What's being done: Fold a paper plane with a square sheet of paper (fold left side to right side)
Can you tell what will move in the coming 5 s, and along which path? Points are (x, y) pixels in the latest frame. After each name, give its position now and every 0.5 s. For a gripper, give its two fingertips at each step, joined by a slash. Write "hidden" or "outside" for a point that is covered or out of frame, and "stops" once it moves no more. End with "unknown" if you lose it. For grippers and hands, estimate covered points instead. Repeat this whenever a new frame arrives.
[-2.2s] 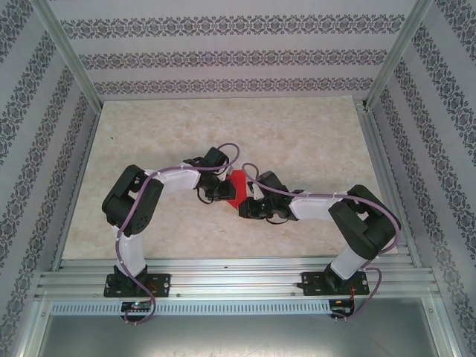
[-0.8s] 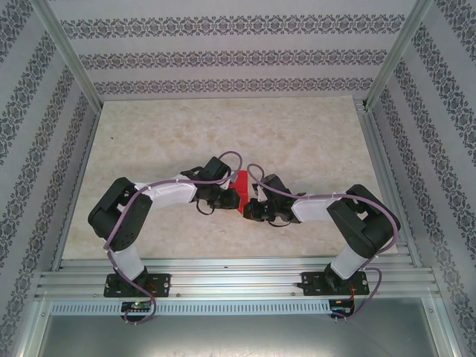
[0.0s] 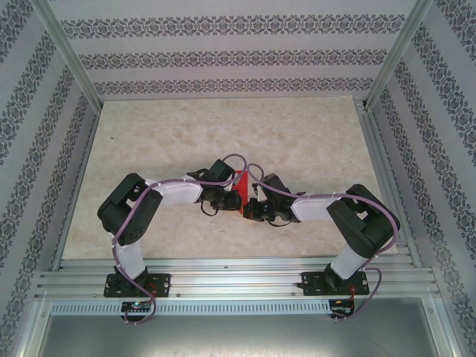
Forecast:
robot's left gripper: (236, 207)/(239, 207) (232, 201)/(235, 202) (227, 198)/(230, 198) (211, 185)/(214, 185) (226, 193)/(229, 193) (231, 197)/(234, 198) stops
robot's right gripper: (244, 216)/(244, 216) (244, 216)/(244, 216) (244, 216)/(244, 216) (244, 216)/(244, 216) (246, 216)/(246, 216) (248, 216)/(248, 216) (239, 208)/(239, 208) (242, 214)/(242, 214) (253, 222)/(253, 222) (245, 215)/(245, 215) (250, 219)/(250, 219)

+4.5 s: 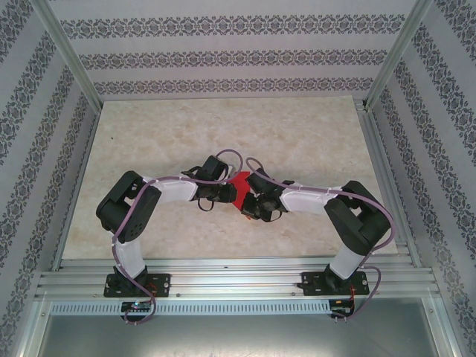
robot's left gripper: (231, 197)/(234, 197) (232, 197)/(235, 198) (229, 197)/(234, 197) (210, 179)/(223, 177) (210, 194)/(223, 189) (215, 195)/(225, 190) (219, 193)/(228, 189) (224, 193)/(230, 190) stops
robot's right gripper: (245, 214)/(245, 214) (250, 219)/(250, 219) (260, 228)/(260, 228) (243, 196)/(250, 197) (244, 199)/(247, 199) (246, 200)/(246, 200) (247, 199)/(247, 199) (247, 199)/(247, 199) (246, 194)/(256, 193) (234, 210)/(244, 205) (238, 210)/(245, 206)

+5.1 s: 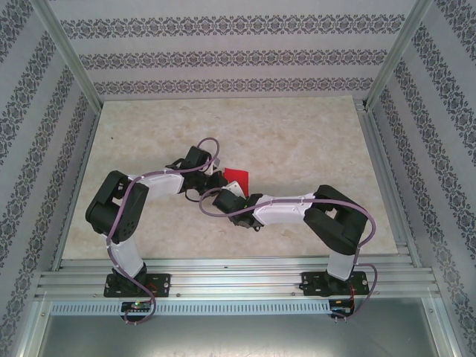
robot's left gripper: (227, 191)/(229, 190) (218, 188)/(230, 184) (219, 185)/(229, 181) (231, 197)/(238, 194) (232, 196)/(239, 193) (233, 195)/(240, 193) (233, 195)/(240, 193) (233, 195)/(240, 193) (233, 195)/(240, 193) (232, 195)/(241, 192) (227, 188)/(236, 186)

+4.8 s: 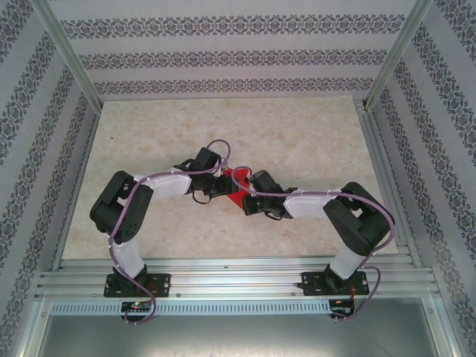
robot's right gripper: (244, 204)/(245, 204) (244, 203)/(245, 203) (242, 204)/(245, 204) (249, 191)/(255, 192) (241, 182)/(245, 184) (241, 184)/(244, 185) (243, 186)/(243, 186) stops

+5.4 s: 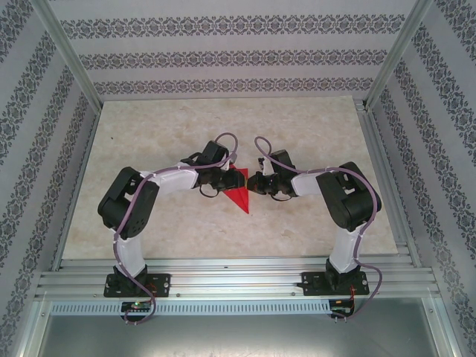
robot's right gripper: (246, 188)/(246, 188) (246, 188)/(246, 188) (245, 187)/(247, 187) (246, 186)/(248, 187) (242, 202)/(244, 203) (243, 207)/(245, 208) (246, 210)/(248, 211) (251, 221)/(252, 222) (243, 207)/(245, 207) stops

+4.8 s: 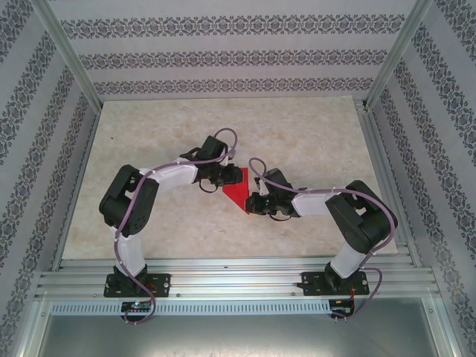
robot's left gripper: (237, 182)/(242, 181) (242, 197)/(245, 197) (244, 198)/(246, 197) (243, 197)/(246, 197) (235, 184)/(239, 184) (236, 181)/(239, 180) (221, 158)/(225, 157) (212, 166)/(216, 165) (242, 183)/(246, 182) stops
robot's right gripper: (246, 209)/(246, 209) (246, 209)/(246, 209) (246, 209)/(246, 209) (246, 209)/(246, 209) (246, 209)/(246, 209) (246, 209)/(246, 209) (246, 209)/(246, 209) (252, 214)/(253, 214) (254, 210)/(256, 211) (247, 208)/(249, 208) (247, 211)/(248, 211)

